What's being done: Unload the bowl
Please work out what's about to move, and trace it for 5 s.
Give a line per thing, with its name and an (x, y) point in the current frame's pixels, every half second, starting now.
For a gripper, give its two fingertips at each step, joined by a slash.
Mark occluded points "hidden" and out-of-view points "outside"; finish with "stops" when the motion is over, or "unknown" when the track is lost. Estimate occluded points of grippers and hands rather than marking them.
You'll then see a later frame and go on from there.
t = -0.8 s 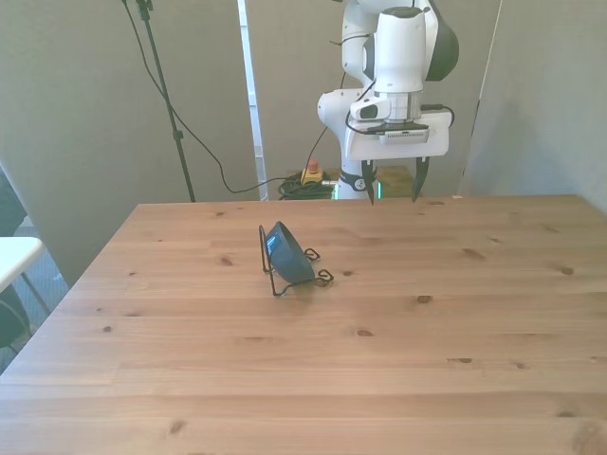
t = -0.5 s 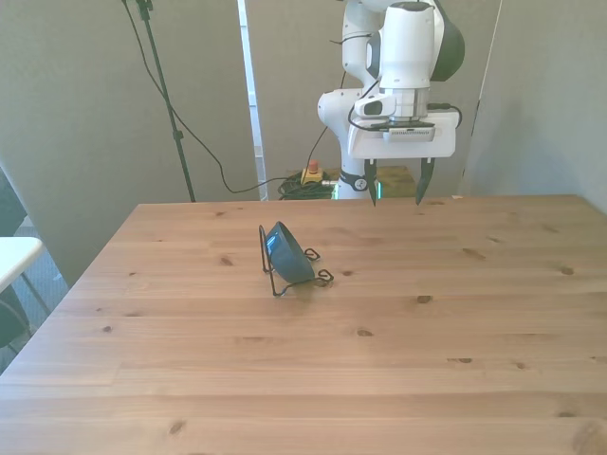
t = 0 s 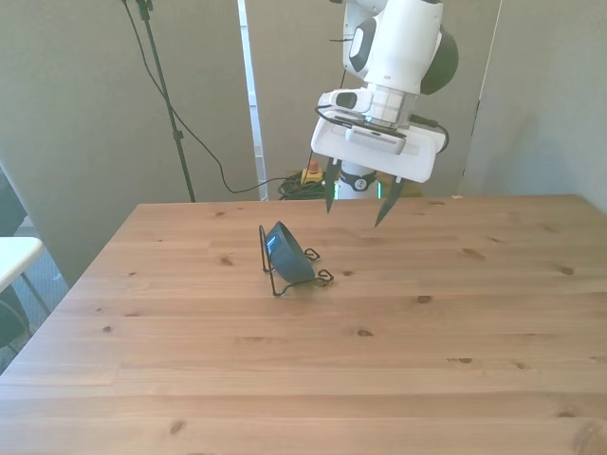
blue bowl: (289, 254) (289, 254) (289, 254) (289, 254) (289, 254) (289, 254) (290, 254) (291, 251) (293, 236) (339, 228) (448, 231)
gripper: (336, 209)/(380, 221) (309, 211)/(350, 229) (282, 201)/(320, 222) (265, 207)/(301, 230) (259, 216)/(293, 240) (261, 220)/(287, 239) (267, 228)/(279, 237) (273, 231)/(273, 231) (277, 219)/(277, 219) (296, 205)/(296, 205) (412, 224)/(412, 224)

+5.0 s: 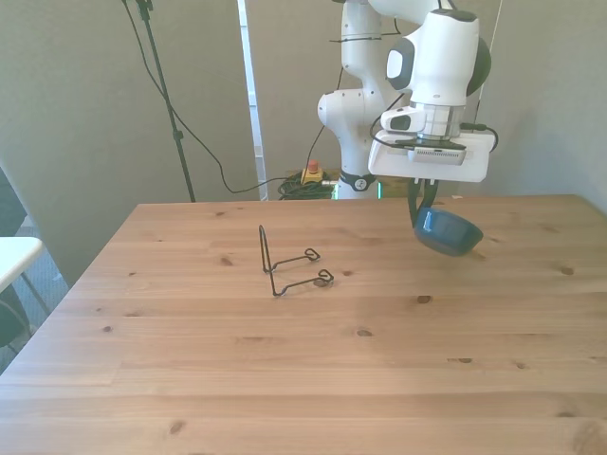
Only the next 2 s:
blue bowl: (448, 231) (424, 240) (404, 249) (401, 253) (401, 254)
gripper: (412, 224)/(412, 224) (389, 221)/(389, 221) (374, 244)/(374, 244) (369, 249)/(370, 249) (353, 230)/(375, 227)

